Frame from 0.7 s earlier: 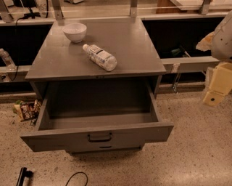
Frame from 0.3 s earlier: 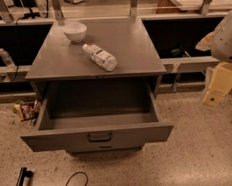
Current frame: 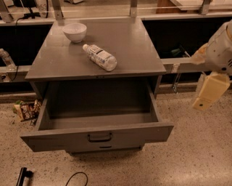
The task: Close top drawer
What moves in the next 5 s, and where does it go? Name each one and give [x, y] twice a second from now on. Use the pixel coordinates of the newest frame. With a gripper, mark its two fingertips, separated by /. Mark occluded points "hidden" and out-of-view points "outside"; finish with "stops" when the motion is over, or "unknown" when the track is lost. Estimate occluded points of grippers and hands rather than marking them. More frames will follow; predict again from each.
gray drawer with black handle: [99, 116] [99, 116] [99, 116] [99, 116] [99, 116] [99, 116] [99, 116] [99, 114] [99, 108] [99, 106] [99, 103]
robot gripper with yellow fingers: [191, 60]/[194, 108] [171, 94]/[171, 112] [163, 108]/[162, 116] [160, 113]/[160, 120] [158, 117]/[157, 124] [151, 128]/[151, 134] [146, 133]/[145, 139] [142, 132]/[141, 138] [139, 126]/[138, 131] [137, 124]/[136, 129] [132, 115]/[132, 120]

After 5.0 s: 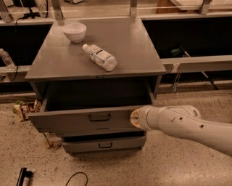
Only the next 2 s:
gray drawer with black handle: [99, 103] [99, 99] [99, 94] [99, 90] [99, 90]
robot gripper with yellow fingers: [132, 115]/[132, 120] [130, 110]/[129, 115] [130, 103]/[130, 108] [132, 99]/[131, 104] [133, 102]/[133, 107]

